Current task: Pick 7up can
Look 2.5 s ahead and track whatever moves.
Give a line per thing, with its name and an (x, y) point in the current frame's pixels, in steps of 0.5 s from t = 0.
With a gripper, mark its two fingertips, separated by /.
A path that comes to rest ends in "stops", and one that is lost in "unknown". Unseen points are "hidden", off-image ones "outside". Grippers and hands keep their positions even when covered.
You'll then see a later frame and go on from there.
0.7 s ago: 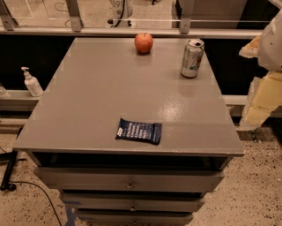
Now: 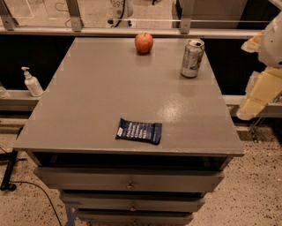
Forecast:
robot gripper: (241, 116)/(243, 47) (232, 100)/(243, 41) (222, 89)/(241, 41) (213, 81)/(237, 43) (200, 78)/(225, 49) (185, 77)/(206, 53)

